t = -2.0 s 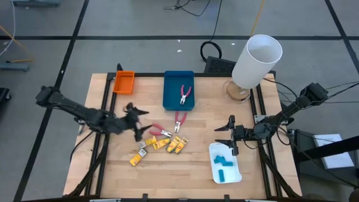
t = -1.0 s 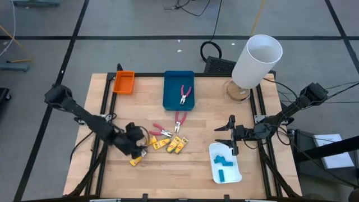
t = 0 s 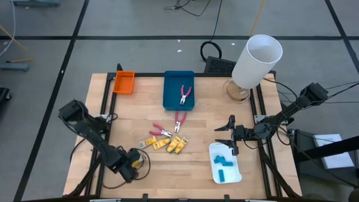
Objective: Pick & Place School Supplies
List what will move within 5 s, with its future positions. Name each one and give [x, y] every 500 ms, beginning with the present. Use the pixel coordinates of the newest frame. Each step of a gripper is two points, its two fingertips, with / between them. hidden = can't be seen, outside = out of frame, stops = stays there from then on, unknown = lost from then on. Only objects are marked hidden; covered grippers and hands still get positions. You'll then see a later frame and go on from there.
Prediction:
yellow stationery pack: [138, 158] [138, 160] [138, 160] [139, 160] [146, 144] [141, 116] [136, 88] hidden hidden hidden [128, 84]
robot's left gripper: [125, 160]/[131, 170] [129, 160]/[134, 170] [133, 160]/[136, 165] [135, 159]/[138, 164] [145, 145]/[149, 149] [143, 115]/[147, 117] [131, 92]/[136, 93] [118, 81]/[124, 80] [121, 83]/[126, 83] [120, 82]/[126, 82] [118, 82]/[129, 83]

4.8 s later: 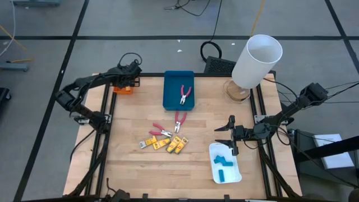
robot's left gripper: [119, 83]/[128, 83] [121, 77]/[132, 80] [147, 85]/[154, 92] [153, 112]/[159, 120] [154, 125]/[157, 135] [153, 130]/[155, 140] [143, 135]/[146, 146] [141, 138]/[144, 149] [141, 139]/[144, 150] [146, 144]/[147, 150] [146, 145]/[147, 149]

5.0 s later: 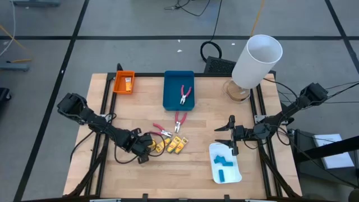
yellow stationery pack: [148, 146] [149, 146] [153, 143] [157, 130] [160, 115] [154, 95] [142, 81] [130, 80] [127, 82] stops
robot's left gripper: [146, 145]/[147, 149] [147, 144]/[148, 148] [153, 143]/[154, 148] [159, 135]/[161, 139] [162, 118]/[165, 121] [157, 97]/[160, 99] [143, 84]/[147, 85] [129, 78]/[133, 78] [124, 80]/[129, 80] [124, 80]/[133, 81] [145, 93]/[152, 97]

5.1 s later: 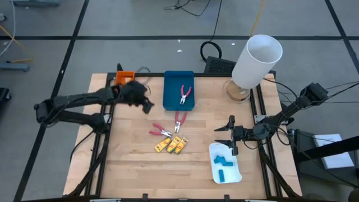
pink-handled pliers: [160, 131] [160, 131] [160, 131] [160, 131] [160, 131] [160, 131] [165, 125] [176, 100] [174, 88] [175, 96] [176, 98]
robot's left gripper: [149, 99]/[155, 105] [154, 129]/[156, 139] [155, 131]/[157, 141] [154, 130]/[156, 139] [158, 133]/[159, 137] [159, 134]/[159, 136] [166, 126]/[167, 128] [175, 103]/[177, 105] [174, 88]/[176, 89] [176, 90]/[177, 91] [183, 96]/[184, 96]

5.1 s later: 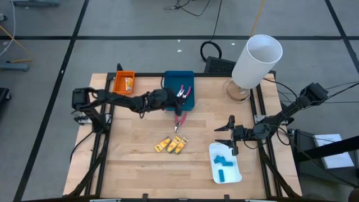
yellow stationery pack: [163, 145] [163, 145] [163, 145] [163, 145] [163, 145] [163, 145] [165, 145] [166, 142] [162, 127] [148, 103] [135, 83]
robot's left gripper: [186, 99]/[187, 100] [185, 122]/[188, 129] [179, 121]/[183, 126] [169, 139]/[171, 144] [161, 140]/[165, 147] [159, 143]/[163, 151] [159, 145]/[162, 152] [160, 143]/[163, 149] [160, 130]/[164, 135] [149, 103]/[154, 107] [129, 85]/[135, 87]

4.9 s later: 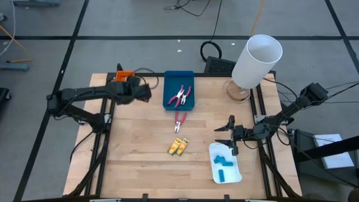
yellow stationery pack: [135, 83] hidden hidden hidden hidden hidden [120, 85] stops
robot's left gripper: [133, 88]/[139, 90] [119, 80]/[125, 80] [117, 83]/[123, 83] [116, 87]/[122, 87] [115, 87]/[124, 87] [119, 85]/[129, 85] [148, 88]/[156, 93] [163, 116]/[168, 122] [172, 129]/[177, 135] [174, 126]/[181, 131] [174, 124]/[182, 129]

